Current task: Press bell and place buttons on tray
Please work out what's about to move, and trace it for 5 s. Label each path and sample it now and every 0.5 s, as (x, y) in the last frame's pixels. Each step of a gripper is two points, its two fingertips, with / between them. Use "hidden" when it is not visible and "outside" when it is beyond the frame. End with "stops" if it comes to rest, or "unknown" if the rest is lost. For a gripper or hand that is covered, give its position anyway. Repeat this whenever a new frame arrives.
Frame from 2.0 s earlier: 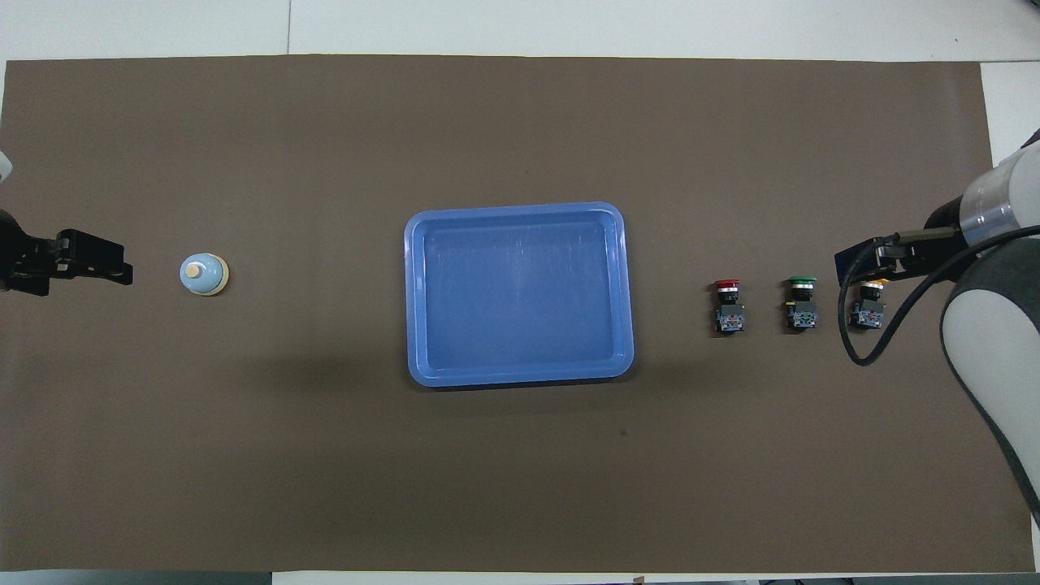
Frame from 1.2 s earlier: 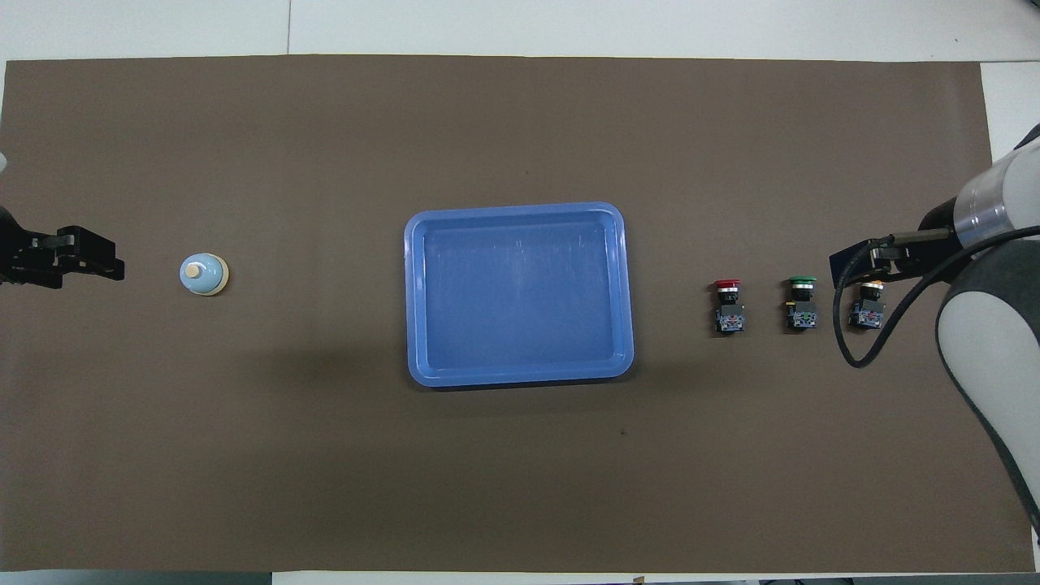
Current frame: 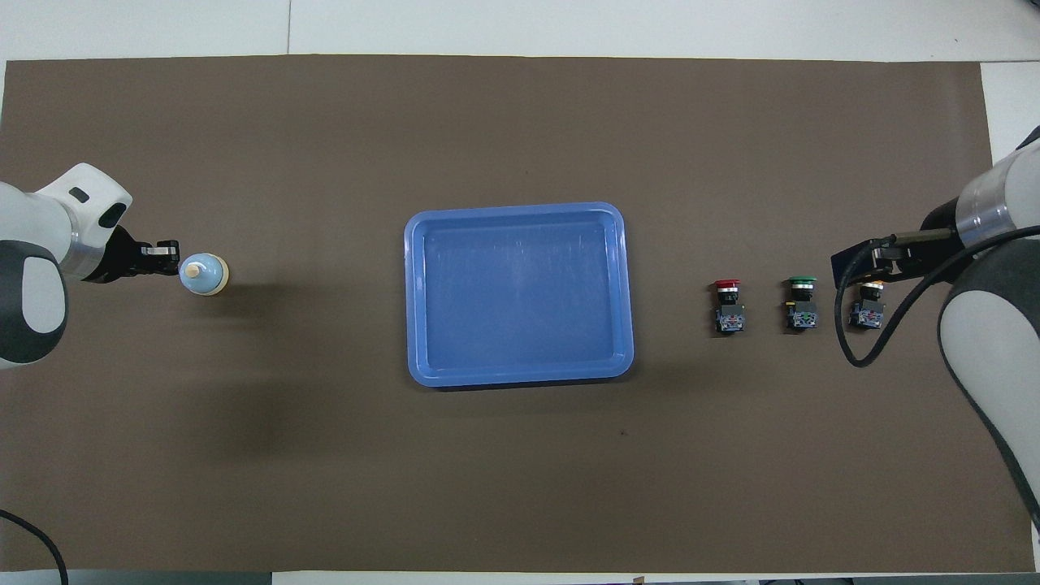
robot's left gripper: (165, 266)/(164, 267) (182, 272)/(182, 272) (160, 268)/(160, 268) (122, 256)/(82, 262) (112, 301)/(32, 311) (118, 317)/(35, 324) (124, 321)/(41, 327) (118, 320)/(37, 328) (135, 302)/(56, 309) stops
robot's right gripper: (926, 273)/(841, 278) (926, 273)/(842, 278) (926, 273)/(842, 278) (926, 273)/(842, 278) (926, 273)/(842, 278) (947, 274)/(862, 276) (950, 274)/(865, 276) (977, 259)/(903, 261) (920, 293)/(858, 296) (913, 305)/(853, 306) (908, 309)/(850, 309)

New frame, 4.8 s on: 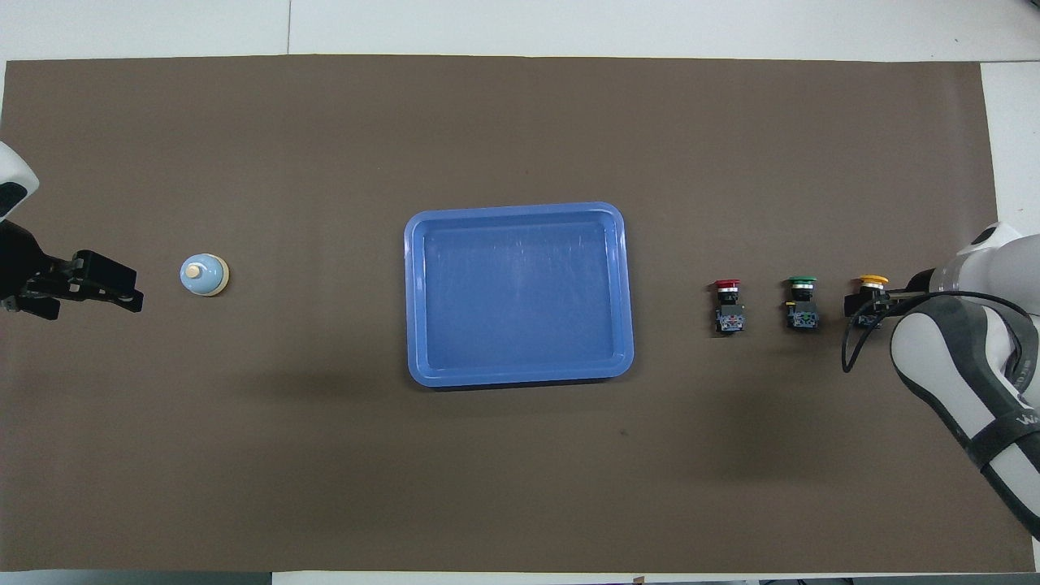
yellow push button: (869, 302) (868, 302) (826, 275) (786, 250) hidden hidden (580, 281) stops
robot's right gripper: (908, 307)/(849, 308) (905, 306)/(849, 306) (878, 304)/(851, 304) (787, 257)/(758, 260) (603, 288)/(574, 289) (592, 283)/(566, 282) (619, 277)/(561, 276) (776, 228)/(709, 230) (848, 284)/(786, 281) (834, 308)/(775, 305) (822, 307)/(795, 307)

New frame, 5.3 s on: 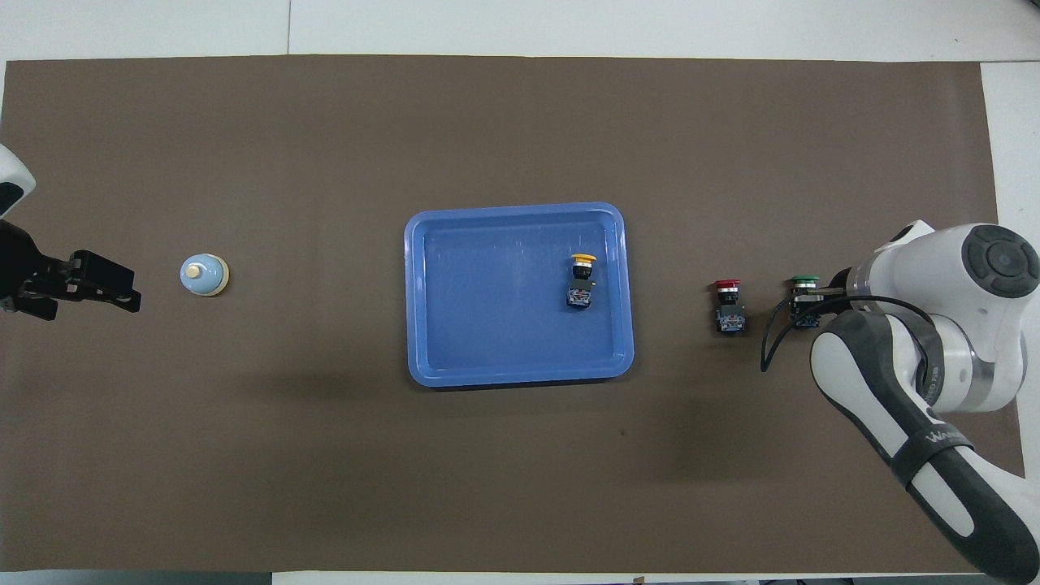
green push button: (804, 302) (806, 302) (805, 301) (793, 270) (738, 244) hidden hidden (535, 289) stops
robot's right gripper: (818, 306)/(796, 306) (824, 305)/(786, 305) (819, 305)/(790, 305) (811, 285)/(785, 287) (674, 260)/(647, 264) (554, 276)/(528, 278) (543, 283)/(519, 285) (549, 294)/(521, 295) (634, 250)/(570, 256) (776, 237)/(713, 235) (767, 299)/(708, 294)

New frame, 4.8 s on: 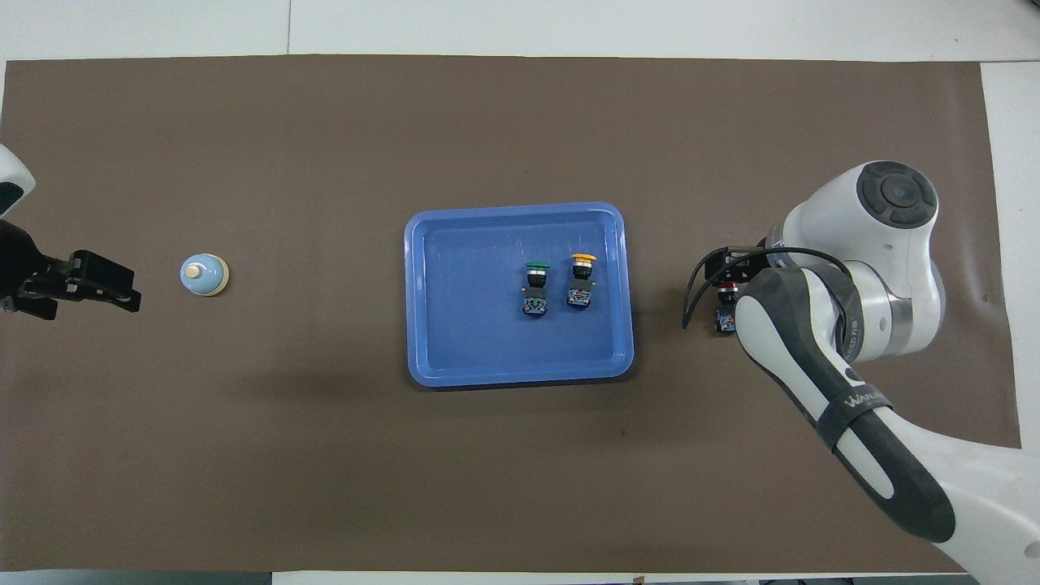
red push button: (728, 307) (728, 307) (727, 306) (700, 281) hidden hidden hidden hidden hidden hidden (488, 292)
robot's right gripper: (774, 284)/(716, 279) (760, 308)/(703, 304) (747, 316)/(706, 314) (707, 288)/(681, 289) (572, 297)/(544, 299) (512, 299)/(486, 298) (508, 295)/(483, 295) (511, 303)/(469, 303) (546, 274)/(483, 275) (689, 224)/(614, 228) (811, 239)/(728, 246)

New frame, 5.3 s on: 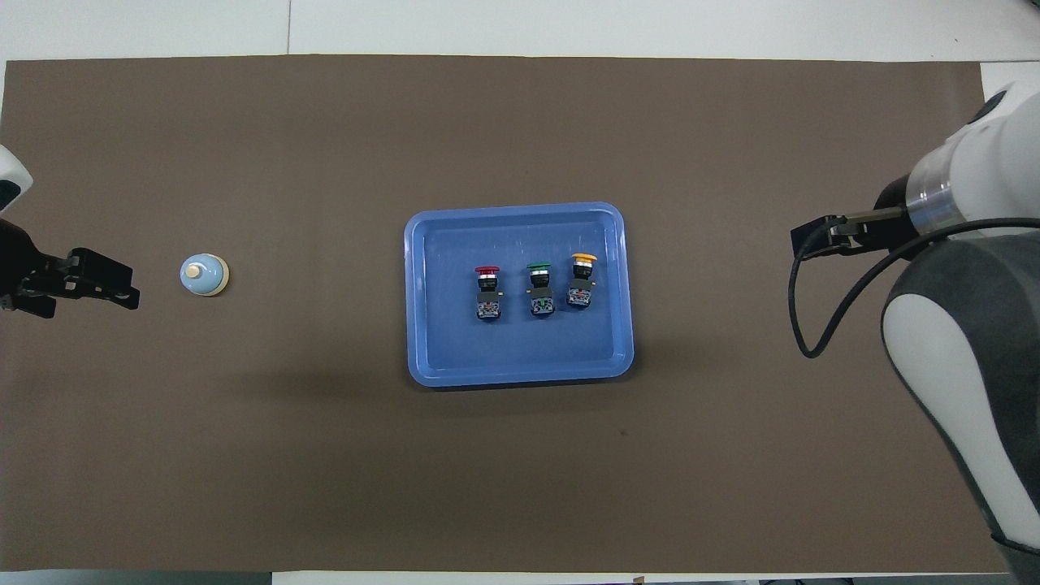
robot's left gripper: (123, 302)/(43, 312) (115, 274)/(78, 282) (143, 265)/(142, 265) (173, 259)/(173, 260) (187, 266)/(186, 266) (168, 263)/(128, 271) (151, 304)/(76, 315) (143, 310)/(67, 323) (141, 302)/(65, 315) (144, 295)/(68, 307) (140, 285)/(63, 297)
robot's right gripper: (885, 242)/(801, 250) (918, 249)/(834, 254) (909, 258)/(827, 263) stops

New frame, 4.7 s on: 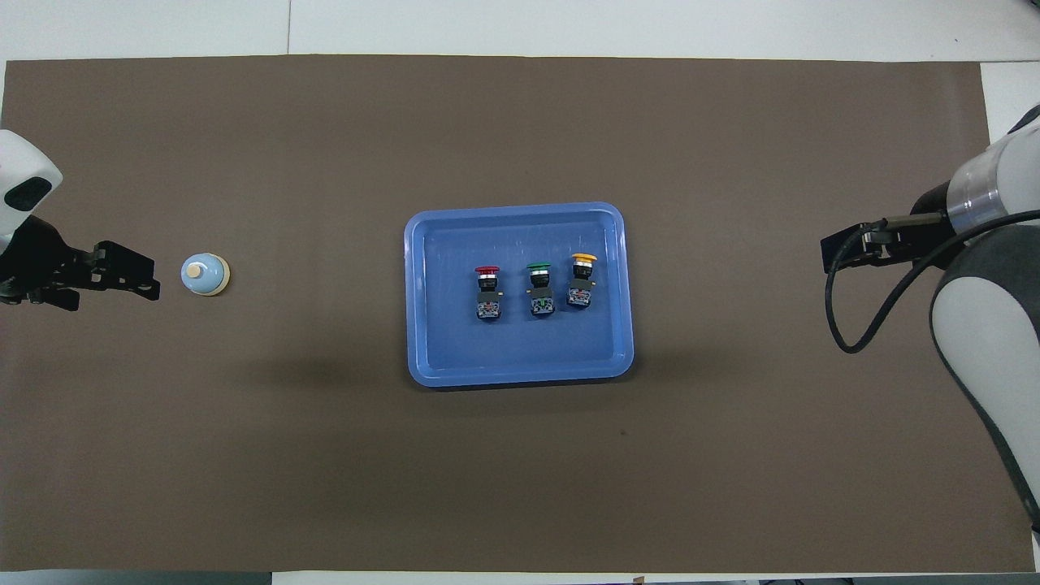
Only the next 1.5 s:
robot's left gripper: (145, 292)/(68, 303) (139, 284)/(61, 296) (129, 278)/(50, 289) (129, 278)/(50, 290)

